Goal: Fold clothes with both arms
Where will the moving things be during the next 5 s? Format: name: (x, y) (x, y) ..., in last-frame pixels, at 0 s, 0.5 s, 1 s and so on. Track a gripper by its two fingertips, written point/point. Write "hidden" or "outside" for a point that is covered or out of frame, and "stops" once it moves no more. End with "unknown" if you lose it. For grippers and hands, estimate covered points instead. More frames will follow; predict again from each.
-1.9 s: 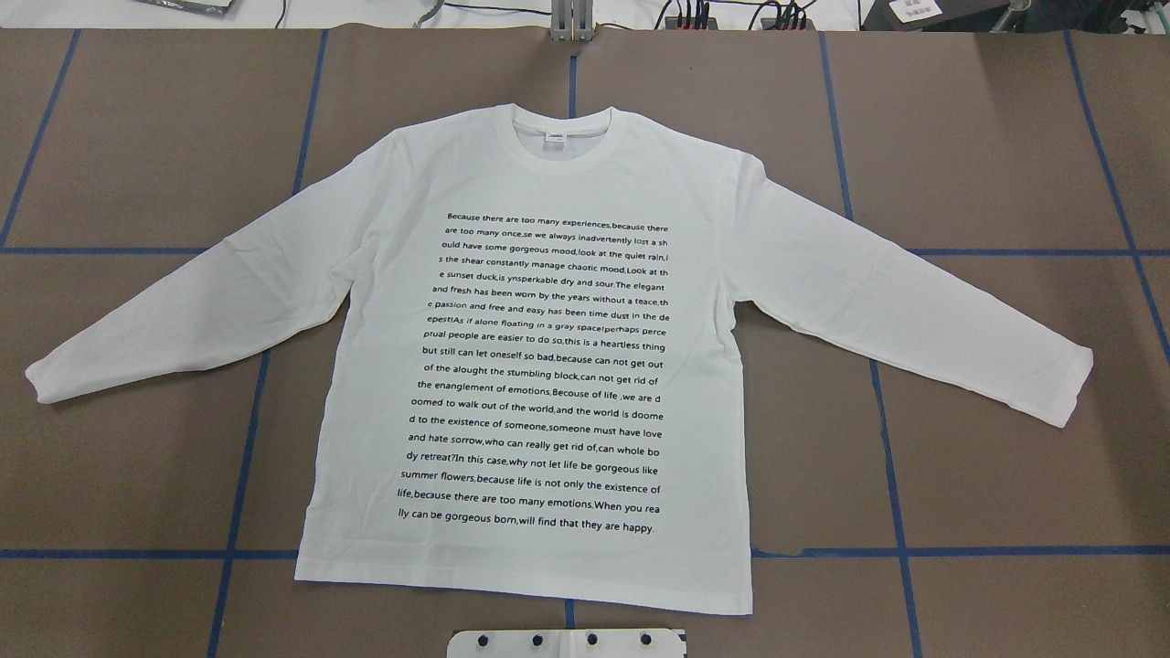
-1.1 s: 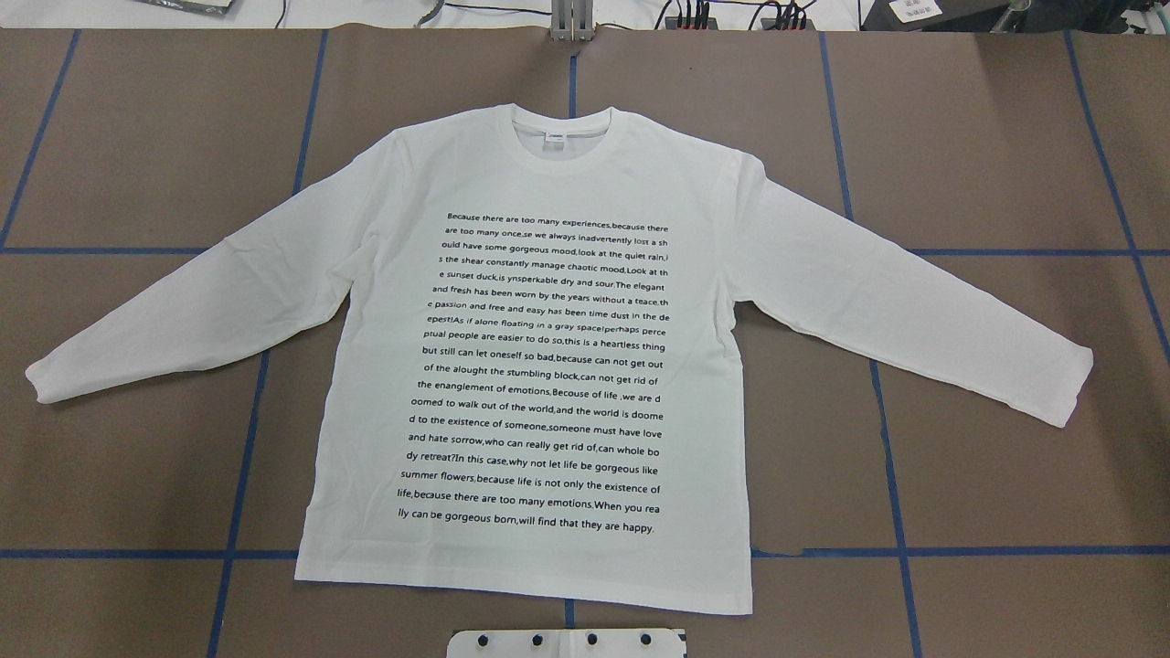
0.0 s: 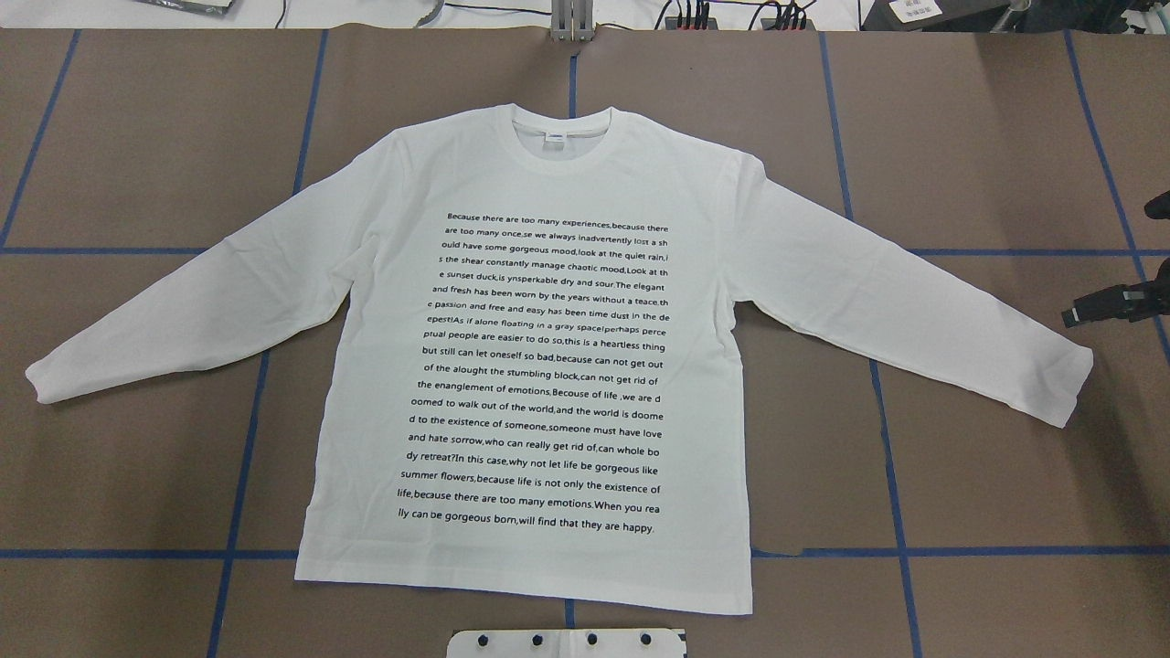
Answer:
white long-sleeve printed shirt: (548, 347) (548, 347) (548, 347) (548, 347) (546, 347) (537, 346) (523, 342) (504, 345) stops
robot's right gripper: (1070, 320)/(1130, 314) (1047, 348)/(1107, 342) (1047, 361)/(1100, 355) (1052, 357)/(1071, 355) (1051, 337)/(1053, 337) (954, 265)/(955, 265) (779, 118)/(781, 118) (557, 37)/(558, 38) (463, 133)/(465, 133) (434, 183)/(435, 183) (400, 198)/(402, 198)

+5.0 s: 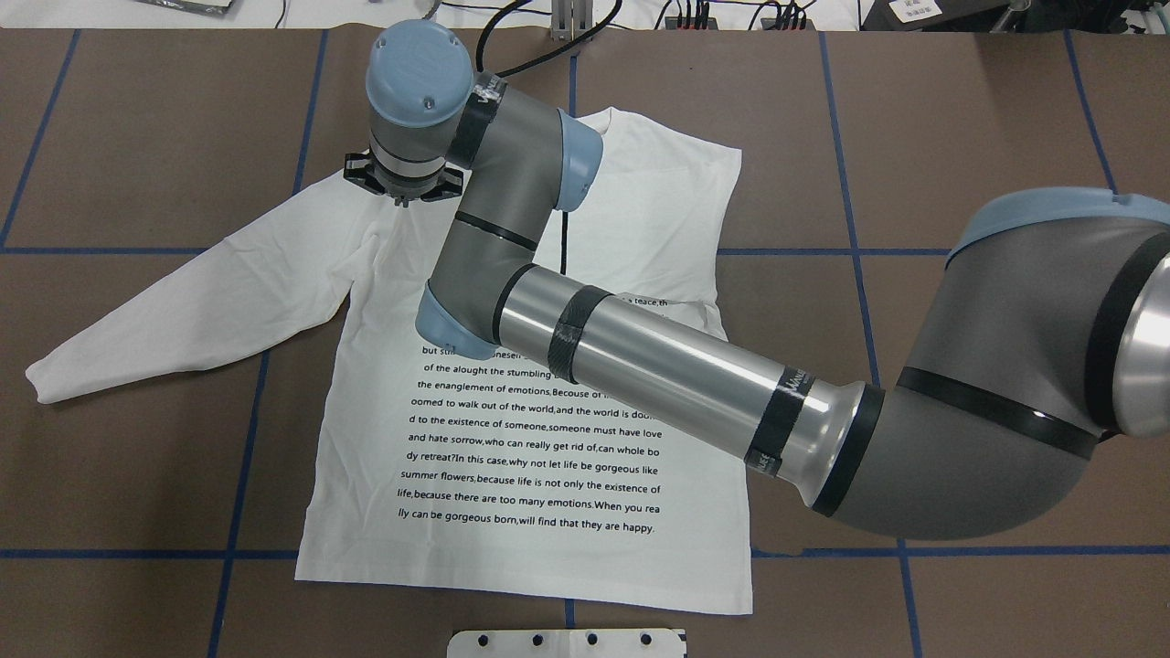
robot's left gripper: outside outside outside outside outside outside/(66, 392) outside/(63, 402) outside/(62, 378) (3, 367)/(66, 365) stops
robot's right gripper: (400, 198)/(402, 198) (333, 170)/(366, 174) (299, 152)/(377, 164) (409, 155)/(490, 163) (619, 169)/(699, 165) (777, 190)/(859, 179) (817, 198)/(899, 189) stops

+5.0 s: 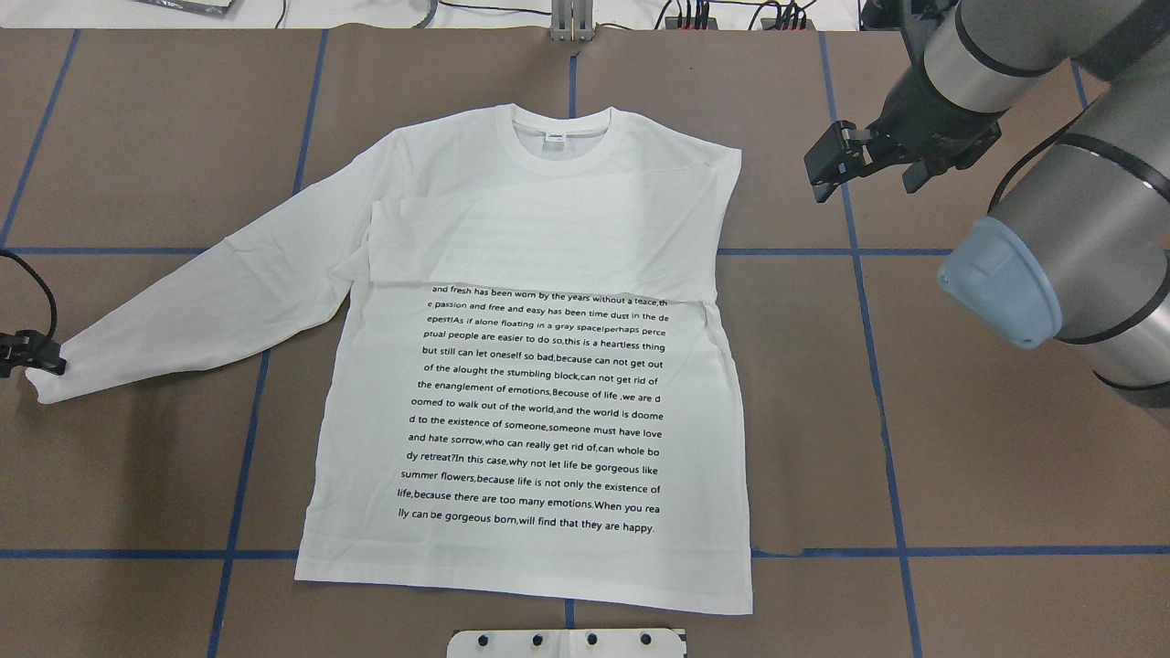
white long-sleeve printed shirt: (501, 353) (501, 353) (501, 353) (501, 353) (501, 353) (504, 352) (511, 351) (518, 350) (531, 353) (545, 362) (545, 362)
robot's left gripper: (8, 370)/(60, 368) (15, 371)/(57, 369) (16, 372)/(56, 370) (15, 372)/(55, 370) (36, 369)/(46, 368) (46, 364)/(47, 364) (56, 303)/(56, 303) (150, 172)/(151, 172) (337, 103)/(338, 102) (541, 109)/(542, 108) (616, 113)/(617, 113)
robot's right gripper: (819, 195)/(901, 186) (819, 194)/(901, 185) (819, 193)/(901, 184) (818, 193)/(901, 184) (821, 192)/(904, 183) (824, 190)/(907, 181) (844, 188)/(929, 180) (933, 215)/(1020, 212) (1023, 248)/(1112, 241) (1035, 248)/(1124, 242) (1035, 248)/(1124, 242)

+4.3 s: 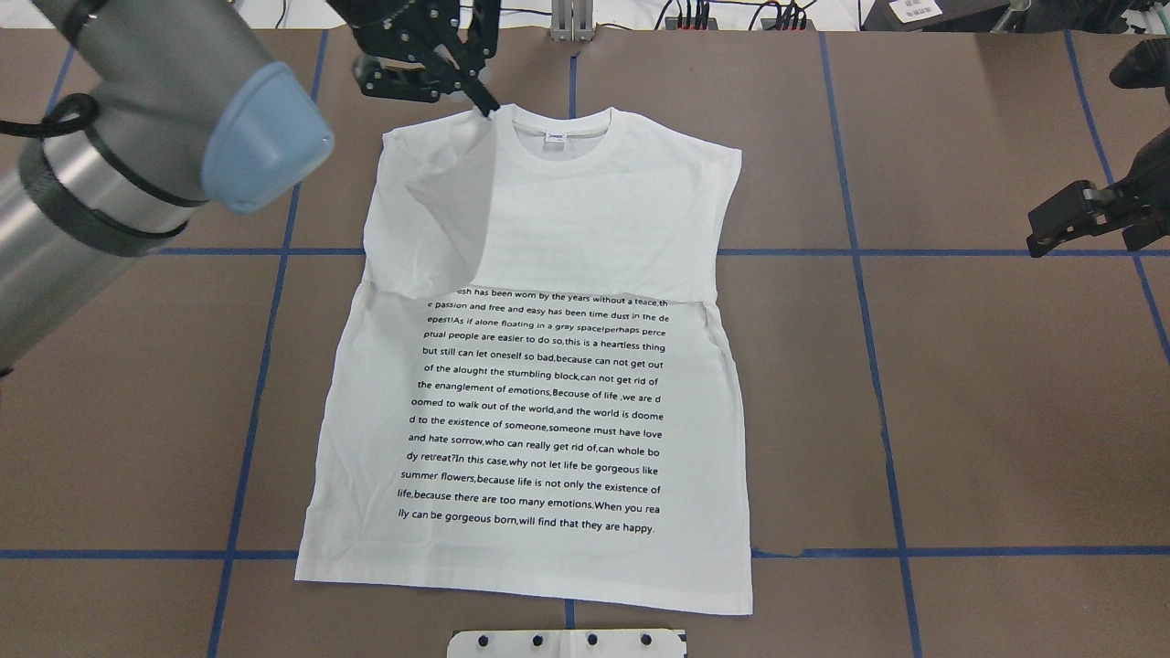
robot's left gripper: (483, 106)/(484, 106) (582, 99)/(583, 99) (653, 170)/(653, 169) (693, 242)/(693, 242) (727, 261)/(735, 254) (698, 271)/(754, 225) (557, 302)/(625, 270) (397, 350)/(473, 337) (302, 383)/(379, 377) (271, 400)/(345, 397) (269, 404)/(343, 400)
robot's right gripper: (1033, 249)/(1123, 242) (1035, 248)/(1125, 242) (1033, 247)/(1122, 242) (1028, 251)/(1115, 247) (1022, 247)/(1109, 243) (1012, 237)/(1097, 232) (984, 252)/(1069, 251) (909, 348)/(995, 350) (811, 469)/(895, 475) (726, 565)/(805, 576) (707, 584)/(783, 595)

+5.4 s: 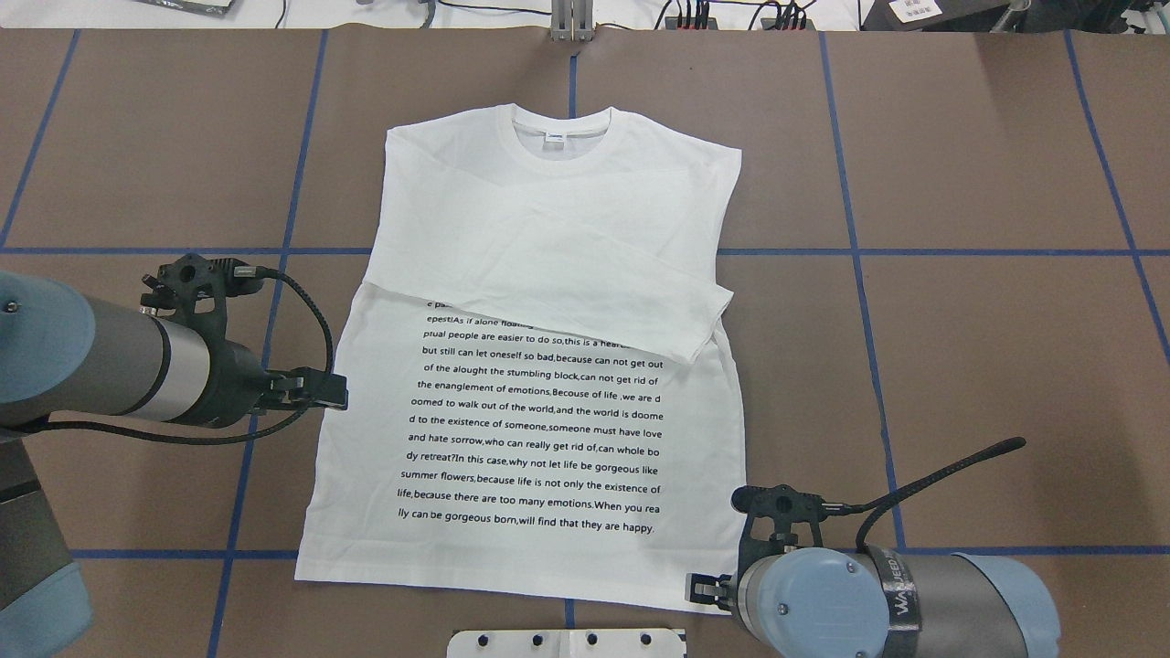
robot's left gripper: (270, 403)/(344, 400) (271, 403)/(345, 399) (273, 403)/(347, 399) (272, 403)/(346, 399) (272, 404)/(346, 399) (289, 458)/(363, 445) (291, 542)/(363, 526) (291, 560)/(356, 546) (301, 563)/(348, 554) (298, 568)/(342, 559) (309, 569)/(334, 563)
robot's right gripper: (711, 589)/(780, 599) (714, 591)/(774, 599) (719, 591)/(768, 597) (716, 593)/(746, 597) (728, 592)/(731, 592) (720, 579)/(723, 580) (717, 567)/(720, 568) (715, 565)/(718, 566) (715, 561)/(718, 562) (720, 557)/(722, 558) (721, 550)/(724, 551)

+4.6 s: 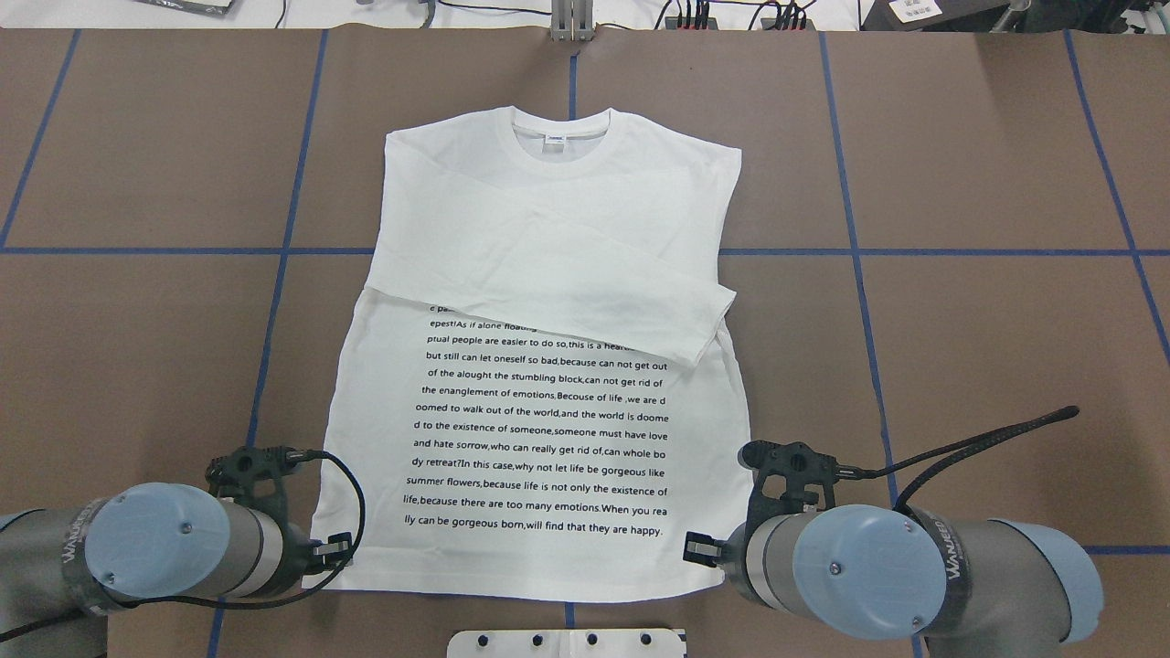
white long-sleeve printed shirt: (548, 366) (548, 364) (548, 362) (549, 365) (554, 397) (557, 390) (561, 384) (568, 356) (578, 317) (580, 297) (574, 282)
robot's left gripper: (298, 568)/(341, 559) (313, 568)/(331, 564) (333, 576)/(336, 576) (337, 576)/(339, 575) (321, 595)/(324, 595) outside (330, 625)/(332, 624) (301, 448)/(303, 447) (346, 306)/(348, 305) (363, 211)/(365, 210) (375, 185)/(377, 185)
robot's right gripper: (720, 556)/(723, 557) (722, 549)/(724, 550) (736, 520)/(739, 521) (760, 510)/(763, 510) (795, 581)/(799, 581) (846, 650)/(849, 651) (803, 555)/(807, 556) (785, 380)/(789, 381) (806, 243)/(808, 244) (772, 169)/(775, 170) (756, 147)/(758, 148)

